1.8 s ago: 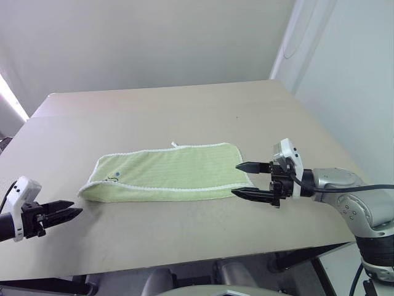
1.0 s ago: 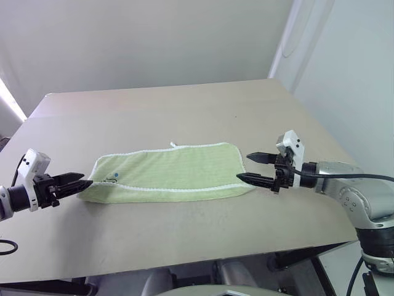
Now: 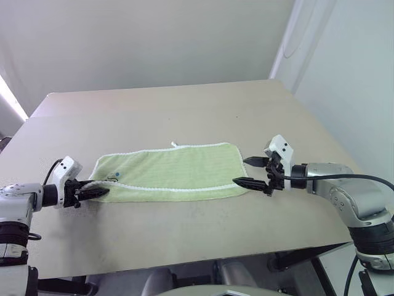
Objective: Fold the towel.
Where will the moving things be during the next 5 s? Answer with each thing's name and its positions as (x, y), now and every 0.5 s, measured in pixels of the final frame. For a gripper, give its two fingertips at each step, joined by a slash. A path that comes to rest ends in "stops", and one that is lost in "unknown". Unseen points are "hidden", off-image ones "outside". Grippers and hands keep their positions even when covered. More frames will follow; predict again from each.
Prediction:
light green towel: (169, 173) (169, 173) (169, 173) (169, 173) (174, 120) (173, 144) (172, 168) (170, 182) (168, 180) stops
left gripper: (100, 183)/(110, 191) (106, 184)/(108, 186) (105, 184)/(108, 185) (105, 185)/(107, 186) (103, 92)/(106, 93) (97, 132)/(100, 132) (92, 171)/(94, 172) (90, 184)/(93, 185) (97, 168)/(99, 169) (102, 165)/(107, 166) (94, 161)/(110, 168)
right gripper: (243, 160)/(232, 180) (246, 164)/(235, 183) (245, 176)/(236, 194) (244, 183)/(241, 186) (253, 93)/(251, 94) (257, 129)/(254, 130) (260, 164)/(257, 166) (258, 179)/(254, 182) (247, 165)/(244, 167) (242, 157)/(237, 159) (252, 143)/(237, 148)

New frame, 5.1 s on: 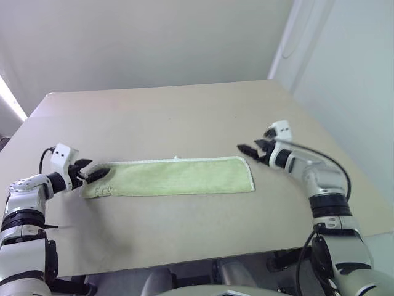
light green towel: (169, 178) (169, 178) (168, 178) (168, 178) (166, 178) (172, 177) (187, 177) (202, 176) (202, 177) (195, 178) (194, 179)
left gripper: (93, 160)/(111, 168) (148, 161)/(157, 176) (166, 167)/(173, 185) (168, 169)/(175, 187) (165, 167)/(173, 185) (161, 164)/(170, 181) (159, 162)/(168, 179) (156, 160)/(166, 177) stops
right gripper: (254, 141)/(237, 146) (255, 178)/(247, 172) (250, 192)/(244, 182) (246, 186)/(238, 172) (235, 177)/(230, 171) (234, 171)/(231, 169) (244, 168)/(242, 166) (254, 164)/(252, 162) (234, 170)/(232, 169) (212, 178)/(208, 179) (214, 171)/(204, 178)

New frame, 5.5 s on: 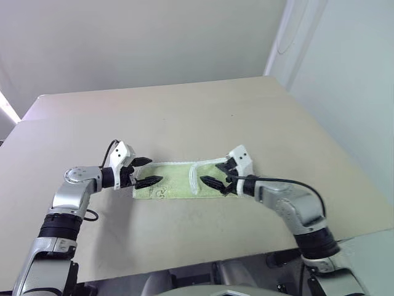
light green towel: (193, 179) (193, 179) (193, 179) (194, 179) (196, 178) (190, 178) (181, 178) (175, 178) (179, 180) (182, 182) (183, 183)
left gripper: (153, 160)/(163, 178) (135, 177)/(142, 178) (137, 183)/(145, 179) (143, 184)/(149, 180) (148, 185)/(152, 183) (151, 178)/(154, 177) (152, 170)/(155, 169) (161, 165)/(164, 165) (178, 172)/(180, 176) (194, 178)/(196, 188) (177, 150)/(181, 166)
right gripper: (215, 165)/(199, 177) (220, 153)/(203, 163) (214, 151)/(198, 161) (218, 155)/(203, 171) (223, 159)/(210, 178) (225, 163)/(212, 182) (226, 167)/(214, 186) (230, 169)/(217, 189) (235, 169)/(221, 188) (241, 169)/(225, 187) (224, 148)/(208, 165)

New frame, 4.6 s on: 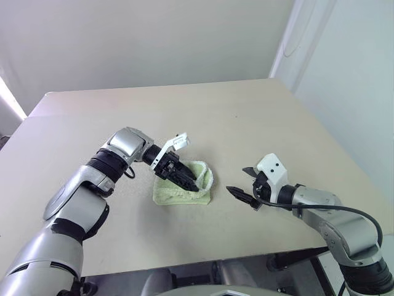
left gripper: (197, 179)/(199, 191) (172, 142)/(177, 160) (177, 158)/(181, 179) (180, 170)/(183, 192) (182, 170)/(185, 193) (168, 160)/(171, 182) (153, 166)/(156, 188) (154, 165)/(159, 187) (157, 160)/(163, 181) (160, 159)/(167, 181) (162, 157)/(168, 179)
right gripper: (242, 169)/(226, 187) (219, 142)/(203, 160) (192, 165)/(180, 184) (204, 170)/(192, 189) (204, 172)/(193, 191) (200, 160)/(189, 181) (191, 171)/(185, 198) (185, 178)/(183, 205) (181, 179)/(181, 206) (180, 169)/(181, 196) (182, 175)/(183, 187)

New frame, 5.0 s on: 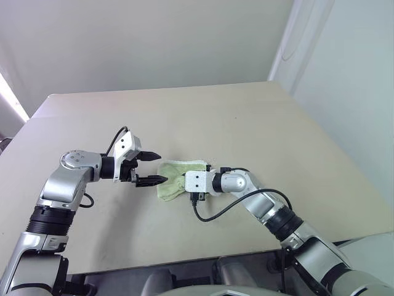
light green towel: (184, 179) (205, 147) (248, 151) (247, 157) (252, 150) (256, 144) (255, 156) (254, 163) (253, 164) stops
right gripper: (182, 175)/(183, 187) (210, 138)/(207, 151) (252, 144)/(248, 155) (248, 153)/(245, 162) (251, 144)/(248, 151) (254, 136)/(252, 140) (247, 146)/(243, 153) (242, 144)/(236, 153) (245, 152)/(238, 161) (251, 146)/(237, 162) (247, 141)/(230, 150)

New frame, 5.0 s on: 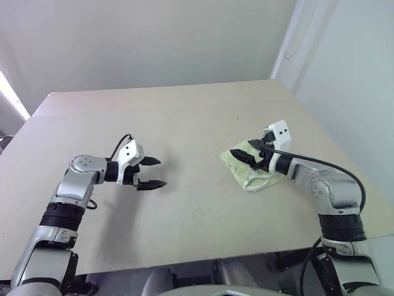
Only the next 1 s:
left gripper: (161, 162)/(167, 183) (162, 154)/(167, 174) (157, 150)/(163, 168)
right gripper: (247, 141)/(230, 150) (246, 154)/(230, 163) (267, 133)/(249, 141)

